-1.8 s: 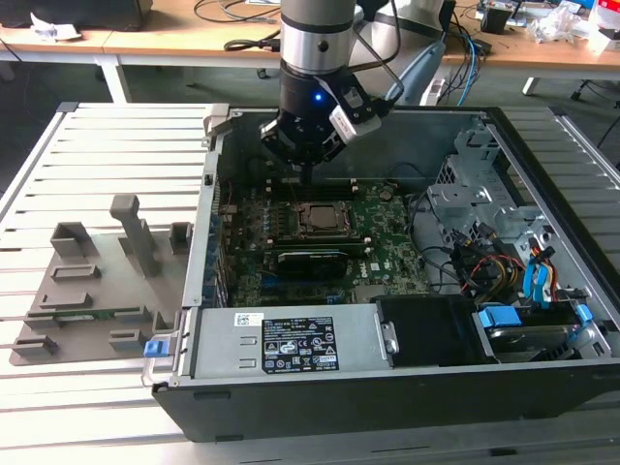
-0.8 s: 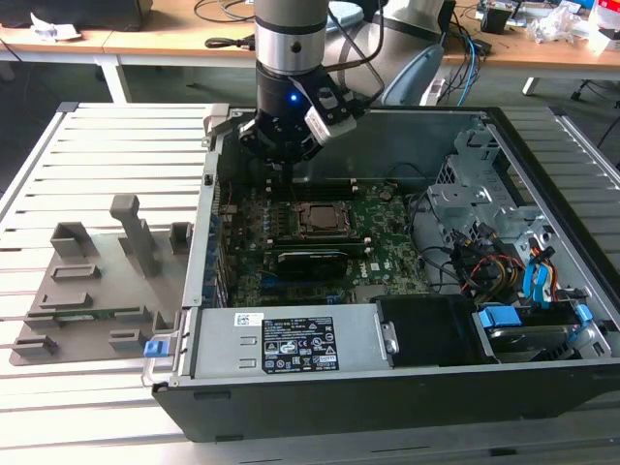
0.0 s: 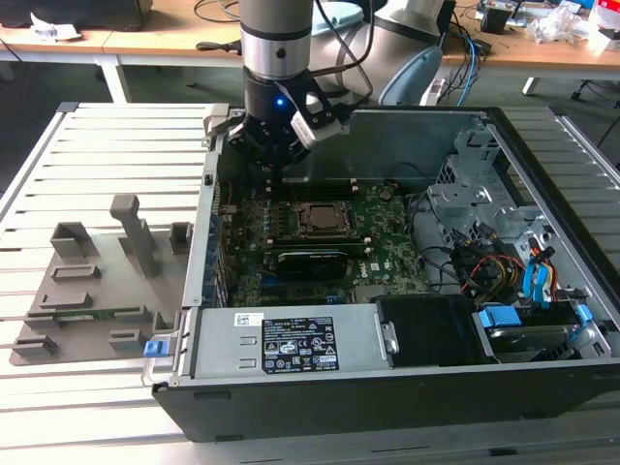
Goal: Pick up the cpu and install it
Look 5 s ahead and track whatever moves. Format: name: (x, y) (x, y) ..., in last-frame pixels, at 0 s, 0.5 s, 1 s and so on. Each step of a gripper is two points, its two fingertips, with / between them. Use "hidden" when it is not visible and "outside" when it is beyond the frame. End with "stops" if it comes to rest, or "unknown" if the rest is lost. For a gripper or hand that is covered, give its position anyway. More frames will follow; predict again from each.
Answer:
thin metal CPU socket lever: (294, 194) (294, 193) (294, 193) (294, 193) (299, 193) (315, 194) stops
gripper: (277, 189)/(277, 189) (277, 184)/(276, 184) (281, 182)/(281, 182) (286, 182)/(286, 182) (293, 182)/(292, 182) (302, 183)/(302, 183) (305, 185)/(304, 185) (305, 186)/(305, 186) (307, 187)/(307, 187) (307, 191)/(306, 191) (307, 195)/(306, 195)

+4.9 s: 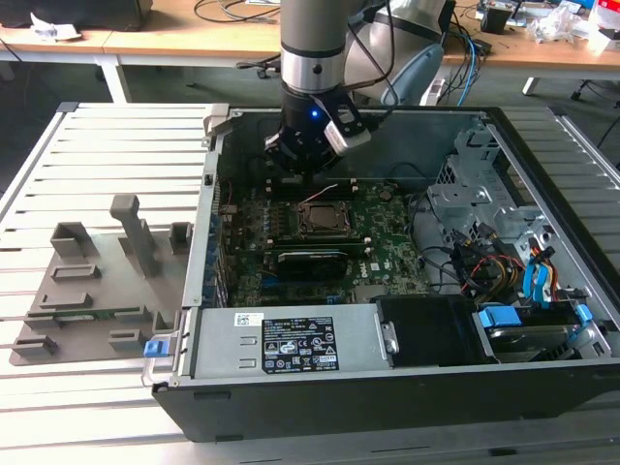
gripper: (307, 194)/(306, 194) (306, 194)/(306, 194) (311, 195)/(311, 195) (316, 197)/(315, 197) (318, 197)/(317, 198) (320, 198)/(319, 198) (323, 199)/(322, 199) (327, 201)/(327, 201) stops

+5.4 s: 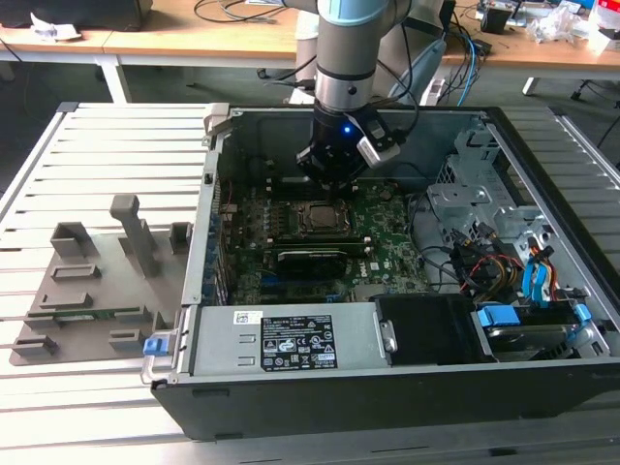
gripper: (332, 201)/(331, 201) (332, 203)/(331, 203) (332, 204)/(331, 204) (332, 202)/(332, 202) (332, 203)/(332, 204) (333, 208)/(333, 208) (334, 214)/(334, 214) (335, 212)/(334, 212) (336, 205)/(335, 205) stops

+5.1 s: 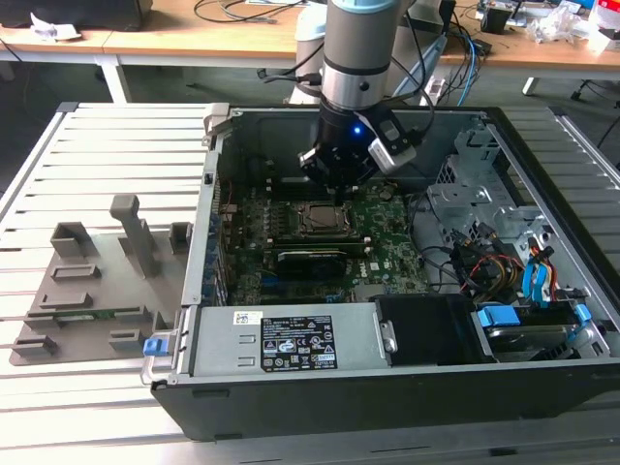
gripper: (337, 207)/(337, 207) (337, 208)/(337, 208) (337, 208)/(337, 208) (337, 208)/(337, 208) (338, 213)/(338, 213) (340, 221)/(339, 221) (341, 229)/(340, 229) (335, 230)/(335, 230) (330, 231)/(330, 231) (322, 232)/(322, 232) (318, 234)/(318, 234)

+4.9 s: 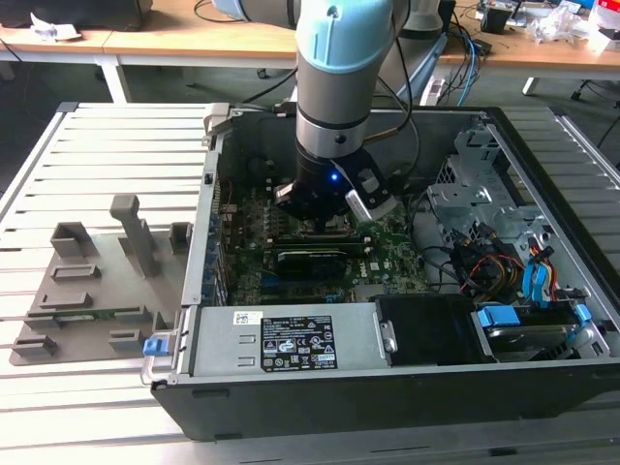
gripper: (319, 234)/(319, 234) (317, 235)/(316, 235) (315, 237)/(315, 237) (315, 238)/(314, 238) (313, 239)/(313, 239) (307, 240)/(306, 240) (298, 241)/(297, 241) (296, 238)/(296, 238) stops

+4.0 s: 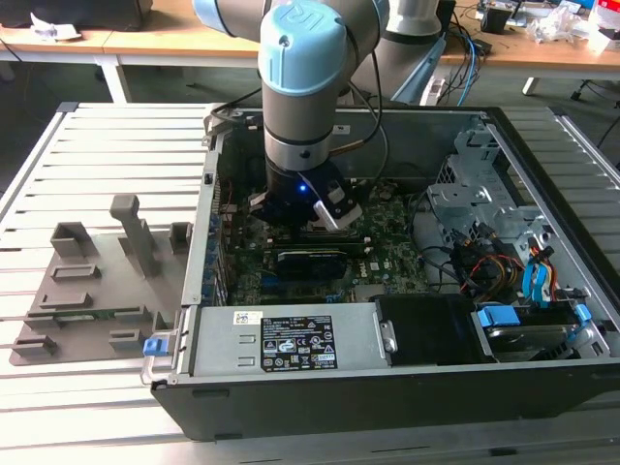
gripper: (296, 238)/(295, 238) (295, 237)/(295, 237) (295, 236)/(295, 236) (296, 237)/(295, 237) (305, 232)/(304, 232) (316, 224)/(316, 224) (324, 217)/(323, 217) (330, 210)/(330, 210) (333, 206)/(333, 206) (334, 201)/(333, 201) (336, 211)/(336, 211)

